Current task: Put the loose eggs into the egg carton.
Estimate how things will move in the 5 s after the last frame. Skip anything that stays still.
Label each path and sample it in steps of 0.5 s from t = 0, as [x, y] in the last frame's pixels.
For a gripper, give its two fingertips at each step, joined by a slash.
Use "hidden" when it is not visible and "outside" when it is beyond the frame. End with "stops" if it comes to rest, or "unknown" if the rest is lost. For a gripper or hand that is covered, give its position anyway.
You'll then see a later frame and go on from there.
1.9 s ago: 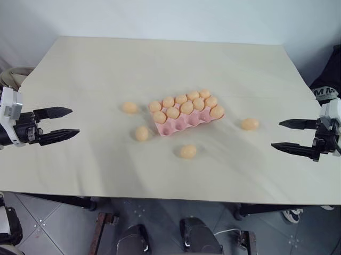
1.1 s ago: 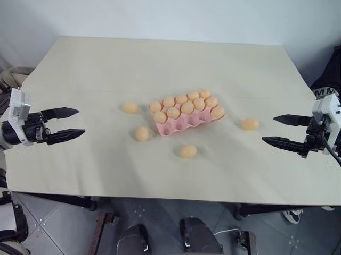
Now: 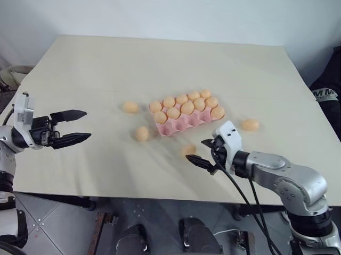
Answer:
brown egg: [188, 151] [188, 151] [188, 152] [189, 127] [199, 111] [203, 112] [205, 114] [210, 115] [209, 115] [206, 114] [205, 114]
left gripper: [87, 113]/[92, 134] [87, 115]/[91, 136] [93, 121]/[94, 145] [100, 125]/[99, 154] [106, 124]/[105, 155] [112, 123]/[110, 155] [116, 123]/[113, 154] [119, 115]/[118, 145] [120, 114]/[120, 143] [119, 114]/[119, 143] [115, 116]/[116, 145]
right gripper: [201, 141]/[185, 156] [194, 143]/[180, 156] [190, 145]/[179, 155] [192, 121]/[180, 130] [202, 104]/[191, 112] [206, 103]/[194, 113] [216, 99]/[198, 112] [288, 114]/[268, 130] [306, 126]/[288, 141] [262, 117]/[246, 127] [257, 120]/[242, 126]

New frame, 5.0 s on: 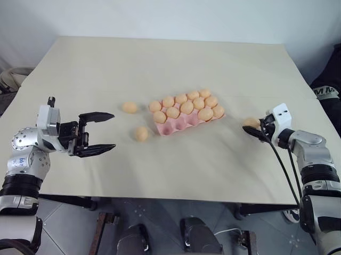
brown egg: [205, 114] [201, 113] [201, 113] [201, 113] [203, 113] [206, 114] [208, 115] [213, 116] stops
brown egg: [251, 124] [246, 100] [224, 107] [202, 114] [191, 118] [192, 119] [194, 120] [199, 121] stops
brown egg: [141, 134] [137, 134] [137, 134] [137, 134] [137, 133] [141, 134] [144, 134] [149, 133] [149, 134] [148, 132] [157, 127]
brown egg: [129, 107] [126, 108] [126, 108] [126, 108] [127, 107] [130, 108] [133, 108] [138, 108] stops
left gripper: [115, 116]/[116, 145] [116, 116]/[117, 146] [113, 114]/[115, 144] [111, 113]/[113, 143] [111, 113]/[116, 141] [118, 114]/[131, 135] [126, 118]/[146, 132] [128, 127]/[151, 137] [135, 129]/[159, 136] [140, 126]/[162, 132] [151, 121]/[167, 127]
right gripper: [257, 120]/[242, 126] [251, 96]/[236, 104] [228, 100]/[212, 111] [204, 104]/[189, 118] [201, 107]/[188, 125] [247, 115]/[238, 135] [289, 118]/[283, 141] [284, 113]/[278, 134] [282, 113]/[276, 133] [283, 116]/[277, 136] [284, 116]/[278, 136]

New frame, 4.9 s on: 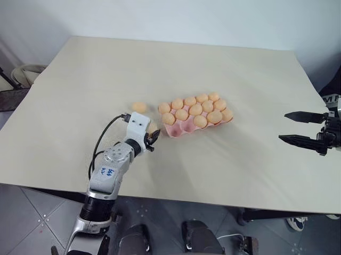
brown egg: [151, 130] [182, 118] [189, 119] [191, 124] stops
left gripper: [144, 124]/[160, 129] [177, 111]/[192, 121] [185, 112]/[198, 124] [187, 108]/[204, 123] [145, 93]/[170, 103] [111, 107]/[143, 112] [104, 120]/[137, 123] [115, 105]/[142, 108] [128, 100]/[150, 106] [133, 100]/[154, 107] [136, 101]/[152, 107]
right gripper: [284, 115]/[278, 136] [284, 117]/[278, 138] [292, 123]/[283, 144] [295, 123]/[286, 144] [294, 119]/[285, 141] [286, 113]/[279, 134] [277, 111]/[271, 131] [275, 116]/[270, 136] [275, 119]/[270, 139] stops

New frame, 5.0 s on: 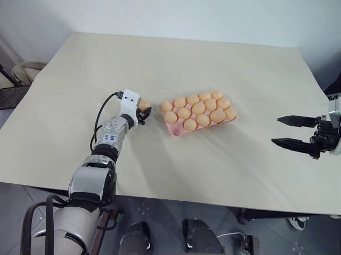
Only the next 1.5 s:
brown egg: [143, 106] [147, 91] [160, 106] [172, 121]
left gripper: [136, 101]/[152, 107] [141, 87]/[157, 95] [157, 99]/[170, 111] [174, 111]/[183, 127]
right gripper: [277, 120]/[271, 140] [280, 121]/[274, 141] [285, 125]/[277, 145] [289, 129]/[279, 149]

